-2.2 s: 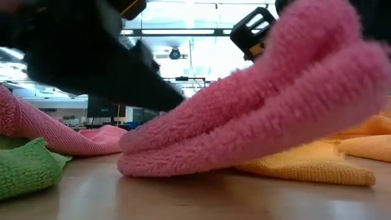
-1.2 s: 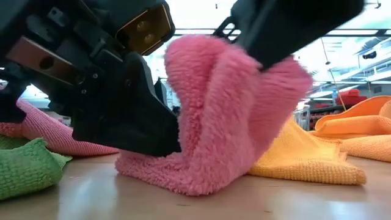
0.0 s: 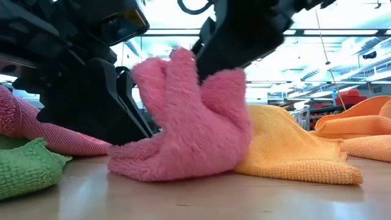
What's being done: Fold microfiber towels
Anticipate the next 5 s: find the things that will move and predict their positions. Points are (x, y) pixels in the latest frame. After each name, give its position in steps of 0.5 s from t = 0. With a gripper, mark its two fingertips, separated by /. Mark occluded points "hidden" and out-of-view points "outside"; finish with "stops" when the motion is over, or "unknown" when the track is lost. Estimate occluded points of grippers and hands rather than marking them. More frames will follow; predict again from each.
fluffy pink towel: (188, 125) (177, 128) (173, 140) (173, 139) (174, 137) (175, 136) (180, 131) (178, 130) (168, 130) (162, 138) (163, 141)
robot's left gripper: (154, 149)/(151, 153) (150, 151)/(147, 154) (143, 150)/(136, 155) (118, 80)/(103, 76) (159, 103)/(153, 102) (143, 119)/(137, 120) (142, 120)/(136, 121) (142, 123)/(138, 124) (143, 125)/(139, 126) (146, 124)/(142, 125) (142, 57)/(137, 54)
robot's right gripper: (189, 80)/(187, 82) (166, 110)/(164, 111) (168, 115)/(165, 116) (167, 113)/(160, 116) (159, 109)/(154, 111) (157, 98)/(152, 101) (214, 25)/(191, 42) (239, 61)/(212, 65) (182, 92)/(172, 92) (168, 124)/(162, 122) (170, 133)/(165, 132)

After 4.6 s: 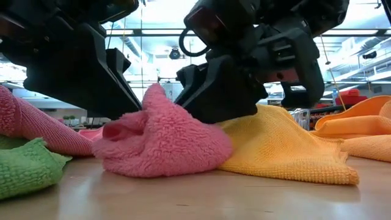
fluffy pink towel: (162, 140) (163, 141) (164, 150) (166, 152) (164, 141) (164, 141) (164, 141) (164, 143) (164, 148) stops
robot's left gripper: (144, 123)/(140, 124) (159, 61)/(157, 59) (150, 130)/(139, 135) (130, 147)/(119, 154) (126, 150)/(115, 157) (128, 149)/(117, 156) (129, 149)/(118, 156) (129, 149)/(118, 156) (129, 149)/(118, 156) (132, 101)/(119, 97) (173, 90)/(172, 84)
robot's right gripper: (169, 128)/(162, 126) (170, 133)/(165, 132) (170, 133)/(165, 132) (177, 141)/(171, 139) (179, 66)/(170, 71) (184, 22)/(169, 33) (167, 87)/(150, 92) (159, 99)/(145, 102) (183, 137)/(165, 138) stops

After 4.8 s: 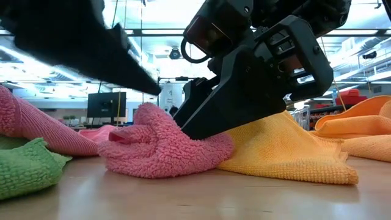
fluffy pink towel: (163, 147) (162, 149) (161, 151) (157, 151) (154, 151) (153, 152) (155, 142) (154, 141) (152, 140) (150, 139) (148, 127)
robot's left gripper: (162, 90)/(157, 85) (159, 134)/(156, 136) (135, 149)/(127, 153) (129, 153)/(121, 158) (121, 155)/(110, 162) (121, 156)/(109, 162) (119, 156)/(107, 163) (119, 157)/(106, 164) (118, 156)/(106, 163) (118, 154)/(107, 160) (119, 153)/(108, 159)
robot's right gripper: (184, 138)/(165, 139) (184, 138)/(165, 139) (179, 119)/(155, 117) (170, 65)/(138, 69) (152, 172)/(138, 154) (160, 165)/(144, 151) (195, 104)/(158, 89) (218, 126)/(180, 76) (200, 168)/(144, 104) (180, 166)/(132, 114) (164, 158)/(137, 129)

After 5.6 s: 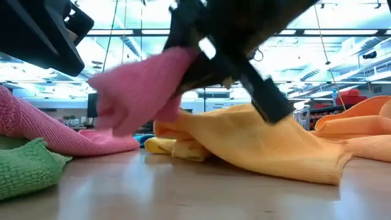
fluffy pink towel: (142, 90) (189, 21) (238, 65) (249, 86) (251, 100) (254, 110) (256, 109) (258, 109) hidden hidden hidden
robot's left gripper: (75, 70)/(47, 61) (132, 83)/(120, 81) (178, 98)/(174, 102) (192, 120)/(190, 122) (189, 95)/(187, 95) (177, 82)/(176, 82) (176, 65)/(176, 65) (171, 68)/(170, 67) (165, 76)/(164, 76) (162, 81)/(161, 81) (175, 60)/(175, 60)
robot's right gripper: (155, 95)/(149, 85) (198, 35)/(196, 30) (245, 69)/(244, 66) (256, 95)/(256, 92) (253, 101)/(254, 99) (255, 112)/(256, 110) (260, 111)/(261, 110) (263, 108)/(265, 106) (252, 121)/(254, 121) (240, 121)/(242, 122) (242, 117)/(244, 119)

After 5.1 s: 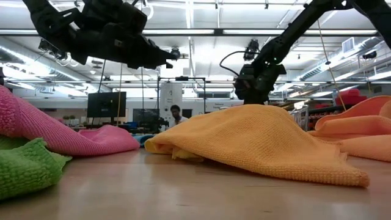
robot's left gripper: (177, 58)/(176, 58) (175, 59)/(174, 58) (174, 59)/(174, 59) (175, 59)/(174, 59) (173, 63)/(172, 63) (173, 64)/(172, 64) (173, 64)/(172, 64) (172, 67)/(171, 66) stops
robot's right gripper: (242, 117)/(244, 119) (247, 125)/(248, 127) (244, 129)/(247, 132) (239, 131)/(245, 136) (238, 127)/(245, 132) (242, 127)/(250, 133) (240, 123)/(247, 131) (238, 120)/(250, 133) (249, 128)/(266, 137) (243, 119)/(260, 126) (232, 101)/(241, 113)

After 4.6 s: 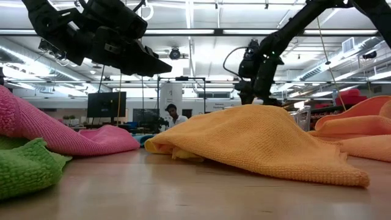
orange towel: (360, 130) (360, 130) (360, 130) (360, 130) (360, 130) (360, 130) (360, 130) (356, 130) (337, 125) (284, 102) (256, 79)
robot's left gripper: (171, 69)/(170, 68) (171, 70)/(170, 69) (170, 70)/(170, 70) (170, 72)/(169, 71) (169, 73)/(168, 73) (169, 74)/(168, 74) (169, 74)/(168, 73) (169, 73)/(169, 73) (171, 66)/(171, 66) (177, 1)/(177, 0) outside
robot's right gripper: (243, 115)/(259, 122) (230, 104)/(239, 116) (230, 122)/(244, 132) (229, 118)/(243, 127) (231, 102)/(241, 112) (228, 74)/(231, 86) (305, 102)/(298, 103) (340, 128)/(331, 122) (296, 108)/(296, 108) (244, 11)/(244, 12) outside

